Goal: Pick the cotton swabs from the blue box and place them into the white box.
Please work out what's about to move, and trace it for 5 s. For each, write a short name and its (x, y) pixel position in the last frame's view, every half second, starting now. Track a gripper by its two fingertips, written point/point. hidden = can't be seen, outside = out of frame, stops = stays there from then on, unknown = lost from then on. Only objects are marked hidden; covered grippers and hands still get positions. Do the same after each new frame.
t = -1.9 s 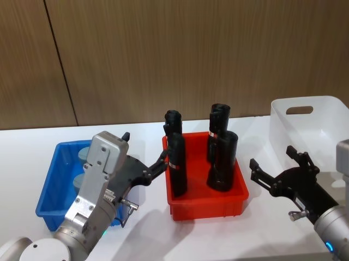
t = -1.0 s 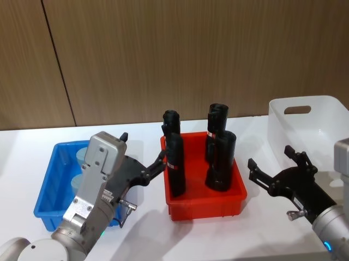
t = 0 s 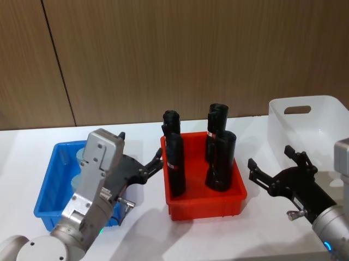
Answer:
cotton swab jar with blue lid: (84, 191) hidden (86, 191) (84, 191) (84, 191) (84, 191) (85, 191) (89, 183) (98, 166) (107, 148) (136, 135)
robot's left gripper: (123, 138)/(158, 154) (100, 145)/(136, 155) (81, 158)/(115, 163) (71, 167)/(104, 170) (65, 175)/(97, 176) (64, 180)/(95, 181) (67, 181)/(98, 183) (75, 183)/(96, 185) (78, 169)/(99, 172) (96, 137)/(117, 144) (127, 121)/(147, 129)

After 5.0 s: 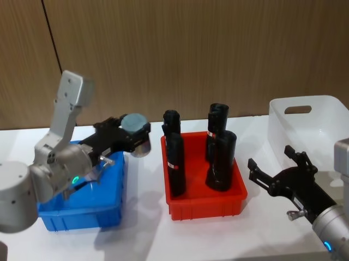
cotton swab jar with blue lid: (136, 135) (157, 132) (177, 130) (197, 127) (198, 127) (198, 127) stops
robot's left gripper: (127, 121)/(147, 129) (157, 117)/(175, 125) (180, 113)/(197, 121) (188, 111)/(204, 119) (191, 111)/(207, 118) stops
robot's right gripper: (251, 161)/(286, 148) (251, 161)/(286, 148) (251, 161)/(286, 148) (251, 160)/(286, 148) (235, 162)/(268, 146) (214, 155)/(244, 137) (199, 146)/(228, 128) (188, 142)/(215, 126) (182, 142)/(208, 127) (184, 138)/(204, 127) (187, 134)/(204, 125)

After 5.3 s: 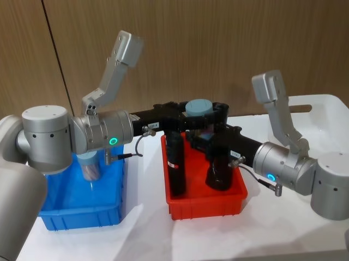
cotton swab jar with blue lid: (200, 123) (204, 124) (225, 128) (266, 126) (301, 121) (325, 117) (319, 130) (313, 163) stops
robot's right gripper: (188, 133)/(205, 124) (190, 133)/(207, 124) (210, 137)/(228, 129) (249, 132)/(269, 127) (297, 125)/(318, 122) (313, 122)/(334, 119) (307, 125)/(331, 121) (304, 124)/(334, 120) (310, 117)/(340, 112) (317, 110)/outside (320, 108)/outside

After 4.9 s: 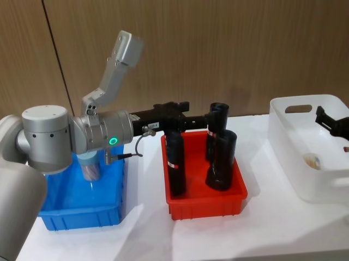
robot's left gripper: (187, 109)/(211, 120) (182, 113)/(207, 125) (165, 122)/(193, 138) (150, 130)/(180, 146) (134, 135)/(168, 152) (126, 139)/(161, 155) stops
robot's right gripper: (320, 108)/outside (312, 113)/(347, 108) (283, 135)/(317, 126) (256, 156)/(291, 144) (251, 161)/(286, 148) (251, 161)/(286, 148) (251, 161)/(286, 148) (251, 161)/(286, 148) (259, 158)/(292, 145) (262, 151)/(289, 139) (251, 144)/(273, 134)

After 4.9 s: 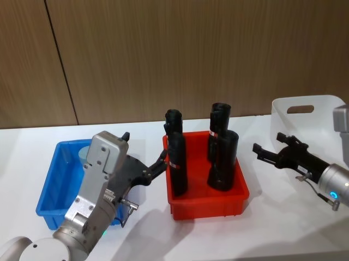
black trash bag roll: (224, 160) (222, 160) (221, 160) (222, 160) (222, 160) (222, 156) (222, 145) (222, 134) (244, 118) (280, 98) (307, 97)
robot's right gripper: (254, 145)/(276, 135) (240, 144)/(260, 132) (228, 148)/(245, 135) (220, 149)/(237, 135) (217, 146)/(234, 132) (214, 142)/(227, 132) (216, 138)/(223, 132) (219, 118)/(225, 113) (240, 84)/(247, 79) (277, 65)/(286, 59) (317, 60)/(327, 56)

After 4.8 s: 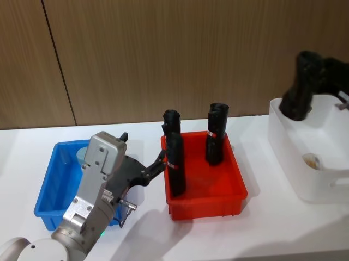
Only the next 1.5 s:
black trash bag roll: (301, 86) (316, 114) (330, 141) (345, 169)
robot's right gripper: (302, 60)/(312, 55) (339, 65)/outside outside outside

